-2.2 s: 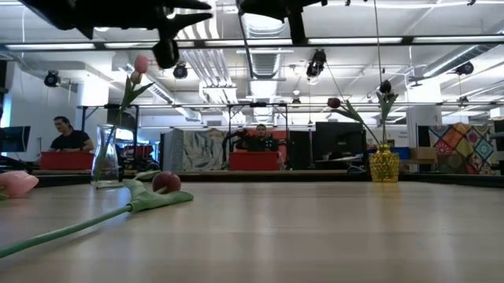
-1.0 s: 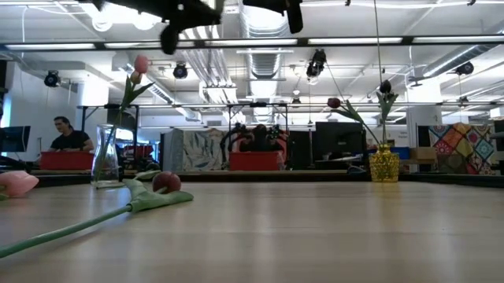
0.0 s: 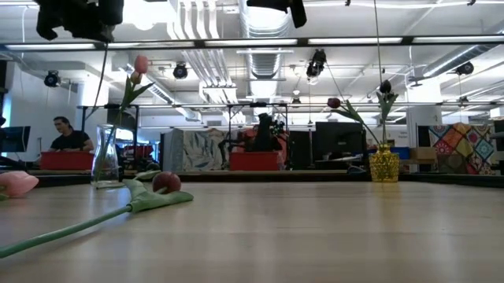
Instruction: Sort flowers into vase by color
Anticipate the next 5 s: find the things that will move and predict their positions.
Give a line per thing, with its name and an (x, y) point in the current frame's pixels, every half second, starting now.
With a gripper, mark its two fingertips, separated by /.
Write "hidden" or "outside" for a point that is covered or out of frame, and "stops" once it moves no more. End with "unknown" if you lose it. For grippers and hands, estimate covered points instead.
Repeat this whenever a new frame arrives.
coral pink tulip: (105, 46) (109, 60) (111, 77) (112, 95) (105, 105) (105, 105) (107, 106) (110, 106) stops
robot's left gripper: (113, 40)/(113, 40) (115, 46)/(115, 46) (115, 68)/(115, 68) (115, 84)/(120, 83) (96, 72)/(107, 71) (88, 35)/(97, 31) (112, 18)/(118, 12) (167, 22)/(170, 17) (191, 50)/(195, 46) (165, 123)/(168, 123) (145, 155)/(158, 160)
robot's right gripper: outside/(252, 3) outside/(252, 3) outside/(252, 3) outside/(252, 3) outside/(253, 4) outside/(253, 0) outside (271, 1)/(273, 6) (278, 4)/(279, 9) (292, 1)/(293, 6) outside/(302, 1)

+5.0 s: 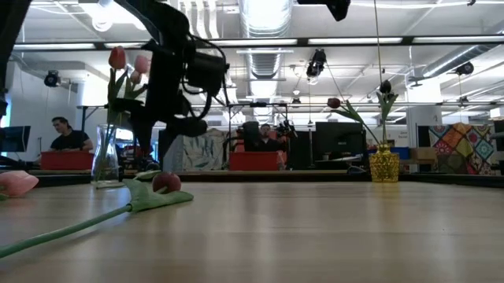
dark purple tulip: (138, 179) (138, 179) (138, 179) (138, 179) (137, 178) (178, 174) (243, 141) (271, 74) (260, 15) (258, 11) (277, 16)
robot's left gripper: (145, 154)/(157, 159) (135, 164)/(149, 172) (128, 170)/(139, 178) (132, 178)/(140, 184) (140, 182)/(141, 183) (177, 177)/(177, 177) (251, 140)/(251, 140) (284, 62)/(284, 62) outside outside outside
robot's right gripper: outside/(301, 2) outside outside outside outside outside outside (341, 3)/(340, 7) outside outside outside

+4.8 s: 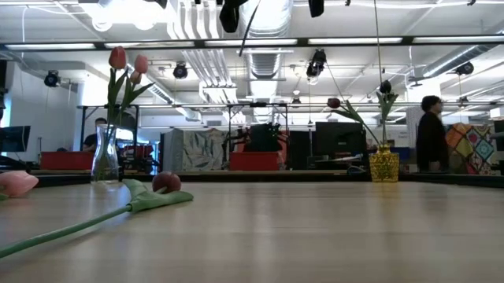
dark purple tulip: (256, 9) (310, 27) (355, 48) (365, 79) (370, 83) (375, 89) (378, 98) (380, 106) (378, 112) (364, 118) (356, 120)
robot's left gripper: outside (268, 1)/outside outside (226, 3)/outside (224, 5)/outside (224, 5)/outside (223, 9)/(224, 3) (222, 13)/(223, 6) (217, 13)/(219, 7) (211, 12)/(212, 5) (204, 11)/(205, 5)
robot's right gripper: outside outside (350, 41)/(350, 41) (360, 71)/(360, 71) (366, 68)/(366, 68) (370, 74)/(370, 74) (373, 81)/(375, 81) (370, 82)/(378, 81) (373, 79)/(385, 79) (374, 58)/(387, 59) (369, 46)/(371, 48)

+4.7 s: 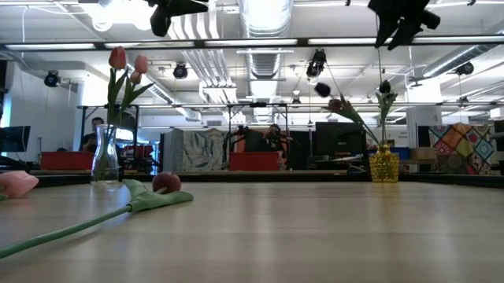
light pink tulip: (9, 186) (9, 186) (9, 186) (9, 186) (9, 186) (14, 183) (20, 179) (69, 103) (119, 27) (111, 12) (93, 13)
robot's left gripper: (207, 9)/(208, 3) (194, 16)/(195, 13) (123, 8)/(123, 8) (24, 86)/(27, 86) outside outside (18, 180)/(19, 180) (134, 79)/(134, 79) outside outside outside
robot's right gripper: (377, 48)/(388, 49) (368, 48)/(368, 48) (365, 43)/(365, 43) (363, 40)/(363, 40) (363, 39)/(363, 40) (362, 39)/(362, 39) (359, 36)/(359, 37) (357, 35)/(357, 35) (357, 35)/(357, 35) (355, 33)/(355, 34) (350, 29)/(350, 29)

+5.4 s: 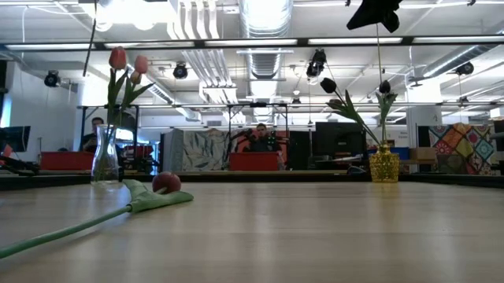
light pink tulip: (94, 17) (109, 12) (143, 15) (142, 17) (124, 33) (115, 50) (110, 70) (112, 97) (118, 106) stops
robot's left gripper: outside outside outside outside outside (117, 19)/(117, 19) (113, 43)/(113, 43) (107, 65)/(108, 65) (88, 57)/(97, 57) (107, 46)/(112, 44) (130, 21)/(133, 18)

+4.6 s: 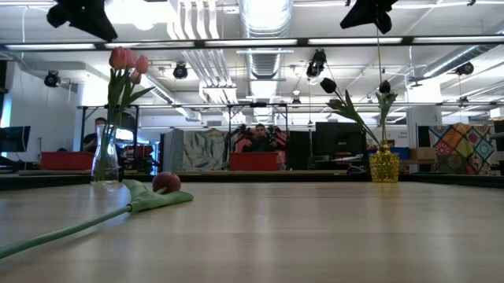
dark red tulip: (122, 209) (122, 209) (122, 209) (122, 209) (122, 209) (122, 209) (122, 209) (122, 209) (134, 205) (260, 131) (297, 97)
robot's left gripper: (111, 42)/(116, 41) (137, 19)/(140, 16) (179, 8)/(182, 4) outside outside (170, 73)/(181, 65) (155, 167)/(174, 163) (153, 190)/(171, 187) (172, 194)/(174, 193) (264, 114)/(264, 114) (304, 50)/(304, 50)
robot's right gripper: (343, 26)/(343, 26) (340, 29)/(340, 29) (342, 34)/(342, 34) (341, 30)/(341, 30) (342, 31)/(342, 31) (342, 31)/(342, 31) (344, 39)/(344, 39) (345, 47)/(345, 47) (347, 44)/(347, 44) (359, 22)/(359, 22) (368, 17)/(368, 17)

